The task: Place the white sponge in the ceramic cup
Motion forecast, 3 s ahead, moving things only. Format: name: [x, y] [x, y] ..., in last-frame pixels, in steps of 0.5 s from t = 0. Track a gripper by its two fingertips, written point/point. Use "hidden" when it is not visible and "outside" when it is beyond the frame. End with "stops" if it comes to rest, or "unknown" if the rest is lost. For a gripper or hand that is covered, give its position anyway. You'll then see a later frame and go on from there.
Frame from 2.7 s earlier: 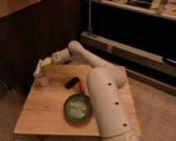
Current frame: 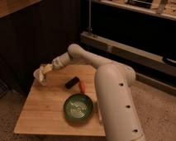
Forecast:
white sponge: [41, 74] [41, 72] [40, 70] [39, 69] [38, 67] [37, 65] [34, 63]
robot's right gripper: [41, 72]/[44, 72] [41, 72]/[44, 71] [39, 66]/[42, 66] [38, 61]/[42, 61] [42, 63]/[42, 63] [37, 63]/[42, 62] [32, 62]/[42, 59]

